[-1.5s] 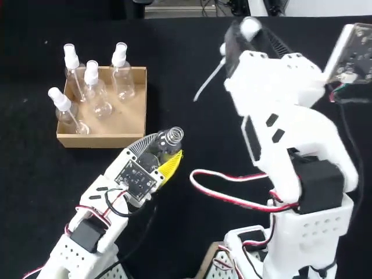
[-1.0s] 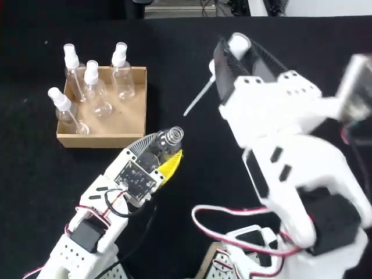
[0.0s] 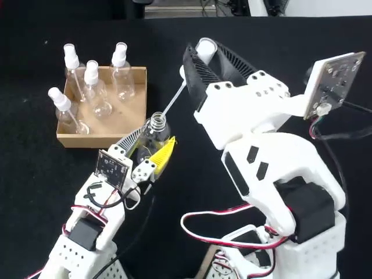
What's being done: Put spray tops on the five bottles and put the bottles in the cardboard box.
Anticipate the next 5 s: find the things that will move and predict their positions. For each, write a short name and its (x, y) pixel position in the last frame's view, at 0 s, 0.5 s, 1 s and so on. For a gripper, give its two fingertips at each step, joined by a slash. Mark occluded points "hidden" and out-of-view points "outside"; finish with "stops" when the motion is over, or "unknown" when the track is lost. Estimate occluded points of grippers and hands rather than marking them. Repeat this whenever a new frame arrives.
clear plastic bottle: (153, 138) (152, 139) (152, 140) (152, 141) (152, 141) (152, 142) (151, 143) (150, 143) (150, 144) (150, 144) (134, 136)
white spray top with tube: (194, 64) (183, 74) (171, 85) (160, 95) (162, 103) (163, 112) (162, 114) (160, 116) (159, 117) (159, 116) (141, 105)
left gripper: (148, 124)/(175, 137) (147, 125)/(174, 138) (147, 125)/(174, 139) (146, 125)/(173, 139) (146, 125)/(173, 140) (146, 125)/(173, 140) (146, 125)/(172, 141) (146, 126)/(172, 142) (146, 126)/(171, 142) (145, 126)/(171, 142) (128, 121)/(156, 131)
right gripper: (189, 46)/(208, 40) (175, 57)/(192, 49) (161, 68)/(177, 58) (146, 79)/(161, 67) (155, 89)/(171, 78) (164, 99)/(181, 88) (161, 98)/(174, 90) (158, 98)/(167, 92) (155, 96)/(161, 92) (153, 94)/(160, 90) (171, 104)/(177, 101)

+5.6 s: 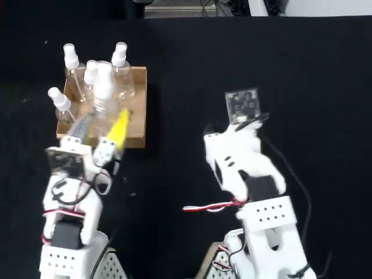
right gripper: (207, 129)/(213, 126) (192, 141)/(197, 137) stops

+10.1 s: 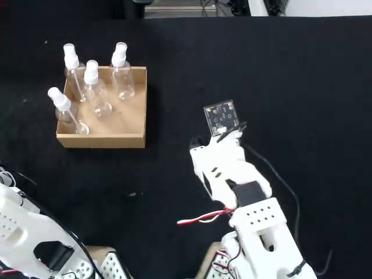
clear plastic bottle: hidden hidden hidden hidden (29, 145) (66, 137) (100, 125) (111, 118) (117, 109) (122, 102) (124, 103)
white spray top with tube: hidden hidden hidden hidden (16, 127) (48, 118) (80, 110) (96, 112) (107, 97) (115, 83) (119, 84)
left gripper: outside outside outside outside (5, 128)/(35, 115) (41, 118)/(75, 108) (77, 105)/(112, 99) (95, 97)/(129, 98) (103, 87)/(138, 87) (108, 79)/(143, 78) (112, 83)/(143, 83)
right gripper: (191, 142)/(196, 138) (191, 142)/(196, 138) (191, 142)/(196, 138) (191, 142)/(196, 138) (197, 138)/(202, 135) (206, 133)/(211, 130) (211, 131)/(216, 129) stops

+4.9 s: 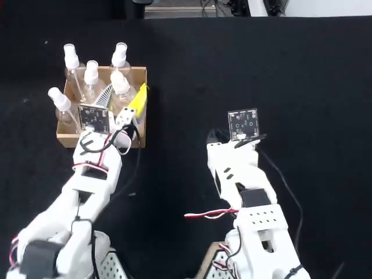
clear plastic bottle: (126, 103) (124, 104) (124, 107) (124, 109) (124, 110) (125, 112) (126, 111) (128, 111) (128, 113) (129, 118) (126, 115)
white spray top with tube: (120, 84) (119, 86) (120, 90) (120, 91) (120, 93) (121, 96) (122, 94) (123, 95) (123, 96) (124, 104) (116, 99)
left gripper: (113, 83)/(145, 83) (113, 85)/(143, 85) (115, 89)/(143, 90) (114, 92)/(143, 92) (114, 94)/(142, 94) (115, 97)/(142, 97) (116, 97)/(144, 97) (118, 100)/(149, 99) (118, 101)/(150, 101) (117, 98)/(148, 100) (111, 96)/(144, 97)

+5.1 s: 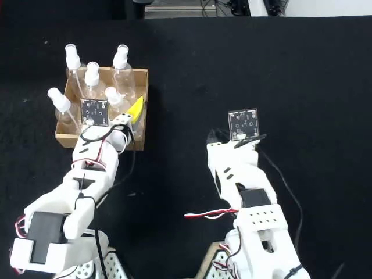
white spray top with tube: (115, 98) (115, 100) (116, 102) (117, 102) (117, 101) (117, 100) (116, 101) (116, 103) (115, 104) stops
left gripper: (109, 95)/(142, 96) (111, 93)/(144, 94) (112, 90)/(145, 91) (113, 88)/(145, 89) (114, 86)/(146, 87) (115, 84)/(146, 85) (116, 86)/(146, 87) (116, 89)/(146, 90) (114, 94)/(145, 96) (113, 93)/(144, 95) (113, 91)/(144, 92)

